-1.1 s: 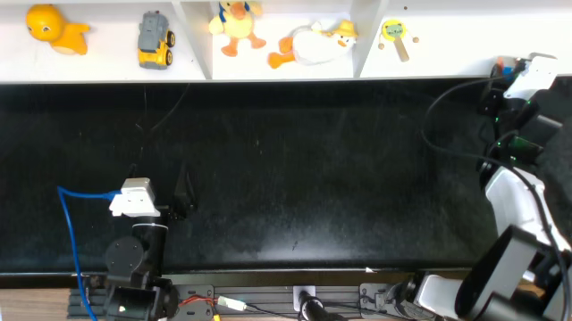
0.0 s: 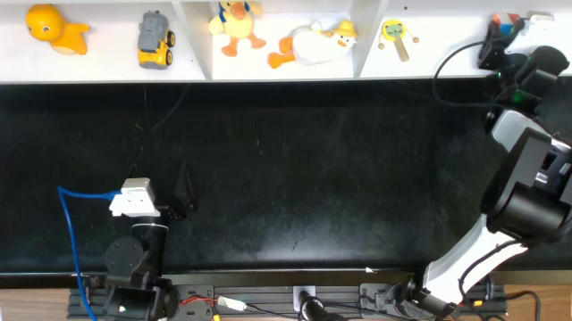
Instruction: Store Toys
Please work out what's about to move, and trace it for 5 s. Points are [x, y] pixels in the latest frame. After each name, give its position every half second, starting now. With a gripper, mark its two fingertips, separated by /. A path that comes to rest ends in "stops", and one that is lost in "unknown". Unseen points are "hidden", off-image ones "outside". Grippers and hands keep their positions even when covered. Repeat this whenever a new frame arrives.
right gripper: [492, 22]/[521, 20] [462, 39]/[507, 29] [432, 66]/[478, 49] [411, 88]/[458, 67] [405, 102]/[454, 83] [399, 115]/[449, 99] [394, 135]/[445, 125] [390, 156]/[441, 152] [388, 158]/[436, 159] stops

